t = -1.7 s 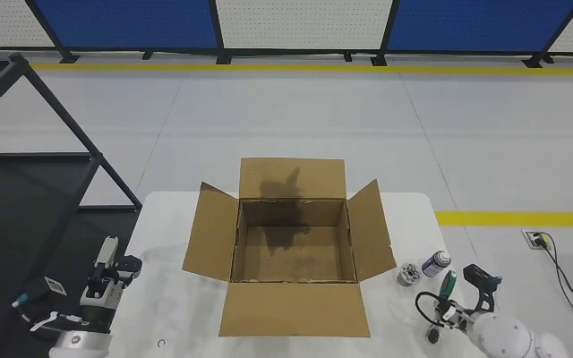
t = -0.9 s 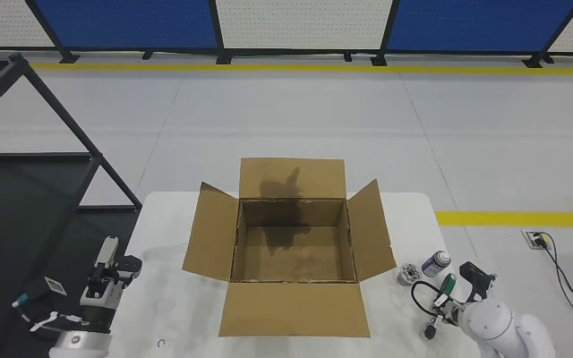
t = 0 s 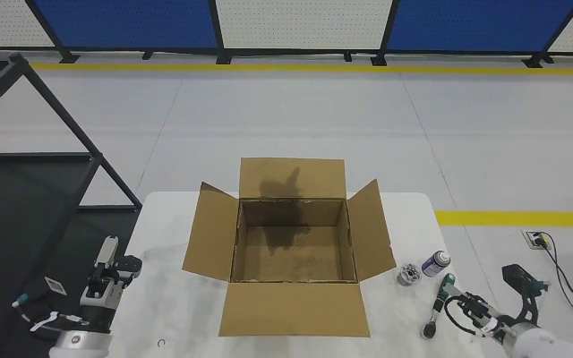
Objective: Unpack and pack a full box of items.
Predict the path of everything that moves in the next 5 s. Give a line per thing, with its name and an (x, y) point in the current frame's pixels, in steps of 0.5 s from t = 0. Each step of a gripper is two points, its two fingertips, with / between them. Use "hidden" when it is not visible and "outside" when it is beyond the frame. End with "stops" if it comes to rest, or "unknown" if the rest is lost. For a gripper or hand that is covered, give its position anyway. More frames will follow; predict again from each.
robot's right gripper: (445, 285)/(485, 317) (444, 285)/(487, 317) (444, 285)/(487, 317) (444, 285)/(487, 317) (444, 287)/(490, 318) (425, 292)/(483, 317) (424, 293)/(483, 317) (424, 295)/(479, 319) (434, 301)/(456, 311) (432, 301)/(452, 310) (439, 304)/(442, 306)

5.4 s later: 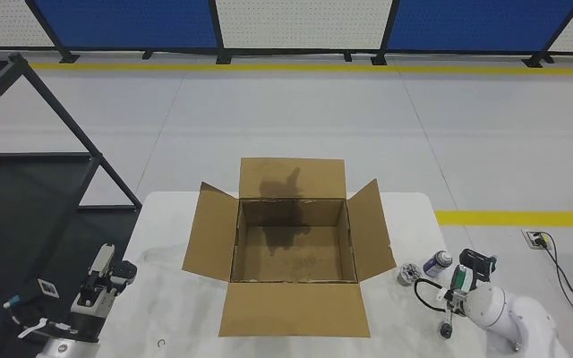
green-handled ratchet wrench: (453, 302) (462, 290) (459, 280) (433, 236) (389, 224) (341, 224) (302, 228) (284, 234) (289, 240) (295, 246) (298, 249)
robot's right gripper: (453, 299)/(454, 300) (463, 276)/(465, 277) (457, 276)/(459, 277) (429, 232)/(431, 232) (375, 221)/(376, 220) (341, 226)/(343, 225) (283, 226)/(284, 225) (281, 230)/(282, 229) (284, 239)/(285, 238) (292, 246)/(292, 244) (299, 250)/(300, 249)

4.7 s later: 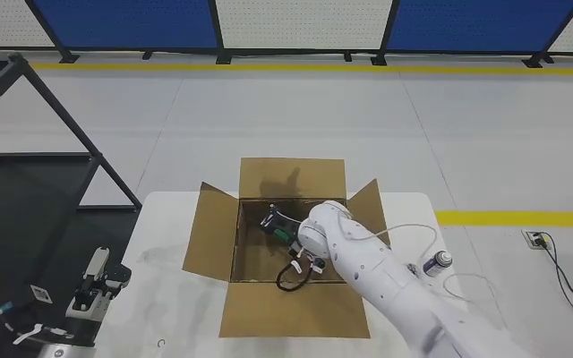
robot's right gripper: (294, 247)/(295, 246) (301, 251)/(301, 250) (300, 254)/(301, 253) (293, 262)/(306, 246) (289, 246)/(303, 230) (274, 247)/(300, 213) (266, 255)/(292, 213) (274, 270)/(304, 221) (268, 259)/(301, 207) (371, 248)/(429, 204) (437, 262)/(500, 258)

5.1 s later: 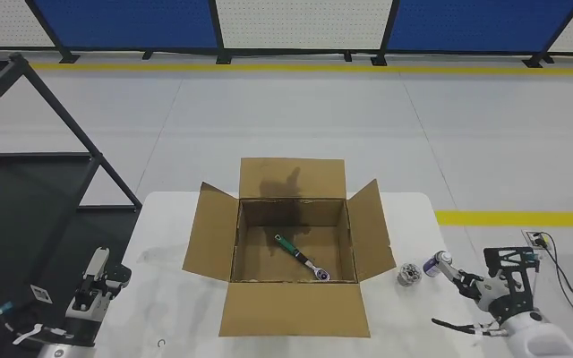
purple spray can: (436, 264) (436, 264) (436, 264) (429, 257) (410, 240) (379, 231) (329, 235) (318, 237) (306, 231) (309, 230) (310, 230)
robot's right gripper: (437, 263)/(500, 260) (423, 264)/(479, 261) (422, 263)/(471, 264) (433, 257)/(449, 257) (436, 226)/(450, 222) (349, 238)/(363, 228) (304, 236)/(317, 227) (303, 237)/(316, 229) (295, 226)/(307, 220) (302, 227)/(314, 221) (305, 227)/(317, 223)

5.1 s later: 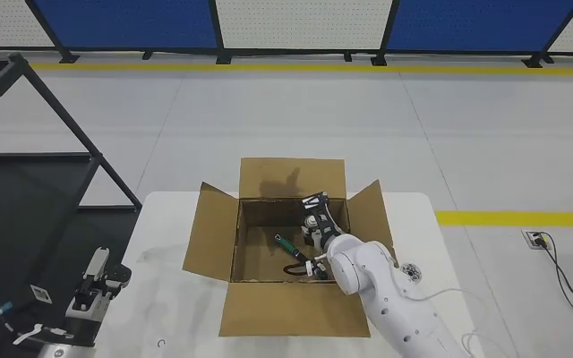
silver metal coupling: (409, 275) (409, 275) (409, 275) (409, 275) (409, 275) (409, 275) (409, 275) (409, 275) (408, 269) (423, 228) (373, 211)
robot's right gripper: (305, 227)/(317, 223) (308, 229)/(319, 226) (302, 231)/(321, 225) (288, 240)/(334, 221) (320, 252)/(377, 225) (412, 268)/(465, 261) (397, 269)/(438, 270) (388, 274)/(429, 274) (397, 268)/(413, 268) (417, 224)/(435, 225) (366, 204)/(386, 198)

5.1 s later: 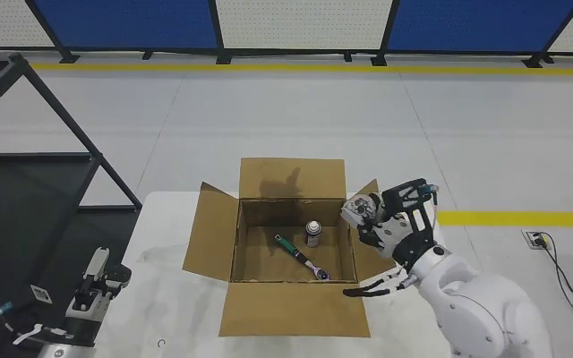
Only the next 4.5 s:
silver metal coupling: (359, 209) (280, 223) (278, 226) (272, 239) (267, 251) stops
robot's right gripper: (345, 208)/(365, 200) (269, 226)/(286, 216) (268, 231)/(284, 220) (261, 249)/(274, 238) (259, 256)/(271, 244) (259, 258)/(272, 247) (247, 262)/(280, 231) (243, 248)/(278, 217) (238, 257)/(278, 220) (243, 249)/(286, 217)

